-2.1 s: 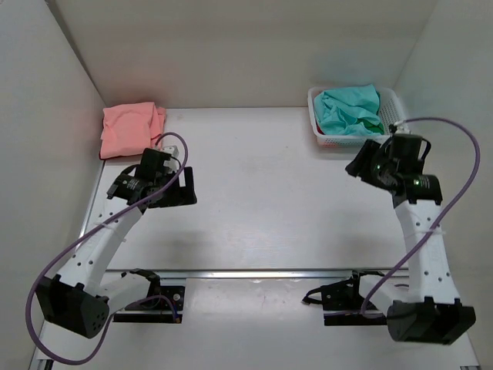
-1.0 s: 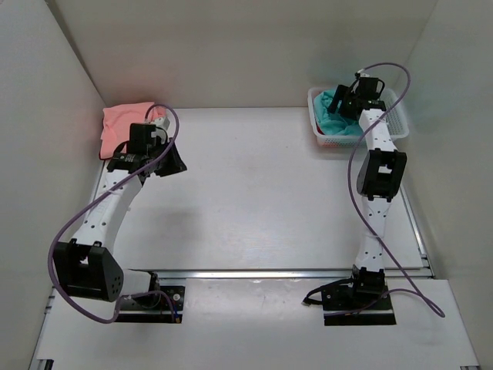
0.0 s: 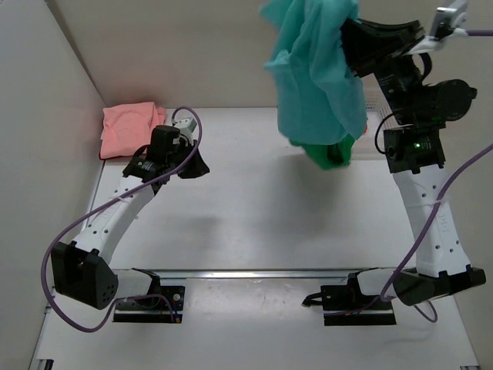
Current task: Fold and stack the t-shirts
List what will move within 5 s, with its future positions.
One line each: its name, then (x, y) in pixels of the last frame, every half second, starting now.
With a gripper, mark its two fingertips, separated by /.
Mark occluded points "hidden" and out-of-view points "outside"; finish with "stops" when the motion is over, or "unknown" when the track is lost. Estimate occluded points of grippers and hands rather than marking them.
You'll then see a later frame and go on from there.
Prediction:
teal t-shirt: (317, 71) (280, 89) (245, 141) (245, 180) (238, 191) (237, 191) (224, 191) (212, 195) stops
green t-shirt: (324, 139) (259, 180) (251, 184) (251, 185) (251, 185) (253, 180) (276, 135) (314, 116) (331, 118) (324, 129) (324, 129)
robot's left gripper: (209, 169)/(209, 169) (203, 172)/(203, 172) (209, 121)/(216, 114) (176, 134)/(182, 123) (215, 188)/(226, 174) (219, 200)/(219, 200) (205, 201)/(205, 201) (196, 212)/(200, 207) (190, 223)/(197, 214) (192, 221)/(199, 212) (199, 222)/(205, 214)
robot's right gripper: (334, 16)/(338, 14) (283, 45)/(286, 45) (248, 100)/(250, 98) (243, 143)/(251, 130) (273, 169)/(291, 167) (269, 172)/(270, 172) (303, 66)/(305, 65) (359, 47)/(361, 47) (377, 53)/(399, 55) (301, 100)/(320, 97) (290, 145)/(311, 149)

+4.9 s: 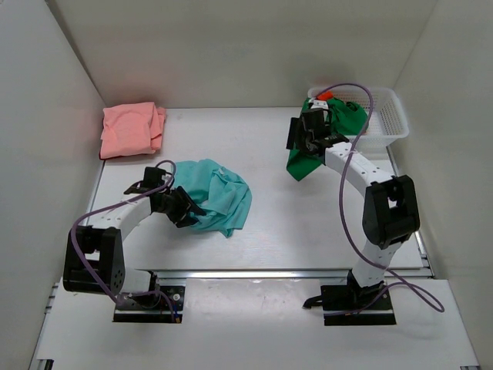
teal t-shirt: (210, 196) (210, 196) (210, 196) (210, 196) (210, 196) (211, 196) (212, 192) (211, 181) (214, 177) (231, 165) (199, 197)
green t-shirt: (324, 129) (324, 129) (328, 119) (334, 102) (335, 111) (343, 110) (344, 119) stops
robot's left gripper: (198, 222)/(205, 213) (199, 223)/(206, 215) (200, 220)/(206, 213) (200, 218)/(205, 212) (200, 219)/(205, 213) (199, 219)/(206, 211) (204, 195)/(204, 195) (205, 162)/(205, 162) (204, 157)/(204, 157) (188, 94)/(188, 94) (187, 100)/(193, 95)
robot's right gripper: (291, 143)/(312, 145) (288, 162)/(298, 163) (306, 113)/(308, 113) (360, 69)/(362, 69) (383, 64)/(385, 64) (376, 59)/(401, 63) (256, 130)/(277, 121) (222, 181)/(235, 169) (230, 163)/(231, 162) (255, 128)/(256, 126) (265, 125)/(271, 123)

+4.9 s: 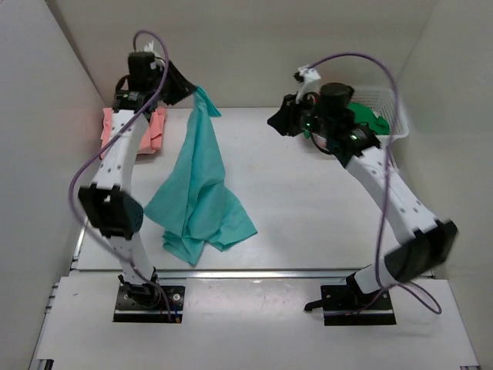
teal t-shirt: (199, 197) (203, 197) (203, 197) (211, 196) (243, 178) (260, 169) (260, 169) (261, 169) (262, 169) (262, 169) (257, 144)
robot's left gripper: (189, 93)/(194, 89) (156, 165)/(169, 155) (165, 210)/(173, 205) (166, 187)/(166, 187) (179, 140)/(190, 136) (188, 172)/(198, 167) (207, 163)/(215, 158) (203, 166)/(210, 163) (205, 166)/(211, 162) (211, 162)/(214, 160) (206, 144)/(206, 144)
robot's right gripper: (268, 121)/(273, 119) (254, 212)/(263, 208) (246, 227)/(257, 221) (278, 216)/(280, 216) (319, 223)/(321, 223) (316, 220)/(318, 220) (317, 220)/(319, 220) (319, 218)/(321, 219) (321, 218)/(323, 218) (322, 216)/(324, 217) (325, 154)/(327, 154)

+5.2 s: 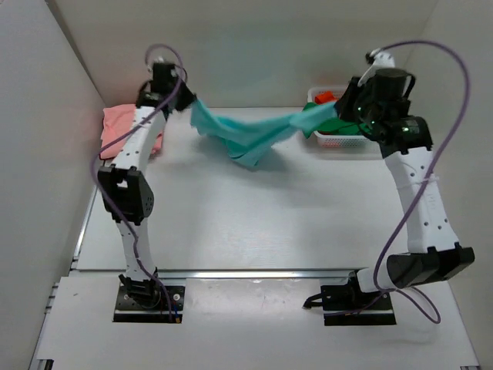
teal t-shirt: (254, 132) (265, 104) (257, 164) (231, 132) (238, 107) (246, 159) (251, 188) (251, 184) (251, 179) (252, 174) (253, 173)
robot's left gripper: (195, 100)/(195, 100) (127, 42)/(127, 42) (145, 73)/(145, 73) (160, 81)/(160, 81) (136, 70)/(136, 70) (168, 202)/(168, 202) (170, 228)/(170, 228) (171, 214)/(171, 214) (172, 205)/(172, 205) (171, 189)/(171, 189) (169, 189)/(175, 181)
robot's right gripper: (336, 105)/(338, 105) (408, 65)/(411, 65) (361, 59)/(363, 59) (284, 84)/(286, 84) (330, 66)/(333, 66) (316, 206)/(318, 206) (321, 236)/(323, 236) (319, 206)/(321, 206) (318, 192)/(319, 192) (317, 182)/(318, 182) (315, 169)/(321, 170)

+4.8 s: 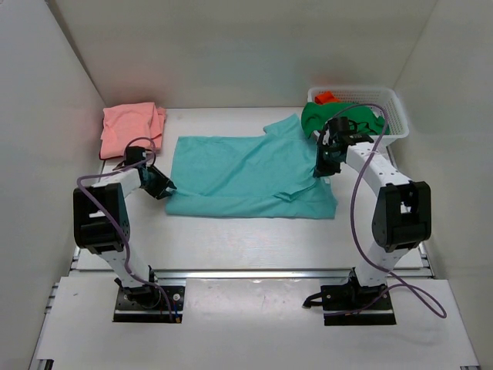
teal t-shirt: (253, 173) (253, 173) (246, 188) (244, 205) (245, 213) stops
robot's left gripper: (170, 193)/(175, 187) (188, 176)/(188, 176) (193, 203)/(193, 203) (177, 231)/(181, 228) (170, 178)/(175, 173) (166, 166)/(173, 159) (174, 171)/(176, 169) (175, 172)/(175, 172) (172, 172)/(172, 172) stops
robot's right gripper: (315, 174)/(318, 175) (307, 176)/(310, 176) (298, 208)/(300, 208) (299, 247)/(301, 247) (296, 184)/(298, 184) (292, 158)/(295, 159) (292, 150)/(297, 150) (291, 156)/(302, 156) (292, 156)/(303, 156) (296, 153)/(298, 153) (301, 149)/(303, 150)

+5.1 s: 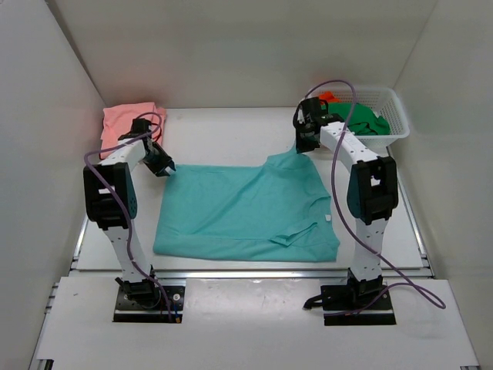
teal t-shirt: (246, 210) (246, 210) (246, 210) (246, 210) (246, 220) (246, 226) stops
robot's left gripper: (170, 174)/(174, 170) (173, 171)/(182, 164) (175, 170)/(175, 170) (171, 171)/(171, 171) (167, 193)/(167, 193) (166, 213)/(166, 213) (165, 222)/(166, 221) (164, 223)/(169, 219) (165, 233)/(175, 227) (170, 237)/(175, 234) (171, 227)/(171, 227)
robot's right gripper: (298, 151)/(300, 151) (293, 156)/(295, 156) (295, 156)/(296, 156) (301, 157)/(303, 157) (309, 186)/(311, 186) (312, 214)/(314, 214) (312, 228)/(315, 228) (312, 232)/(318, 232) (291, 236)/(300, 236) (277, 239)/(286, 238) (278, 223)/(280, 223)

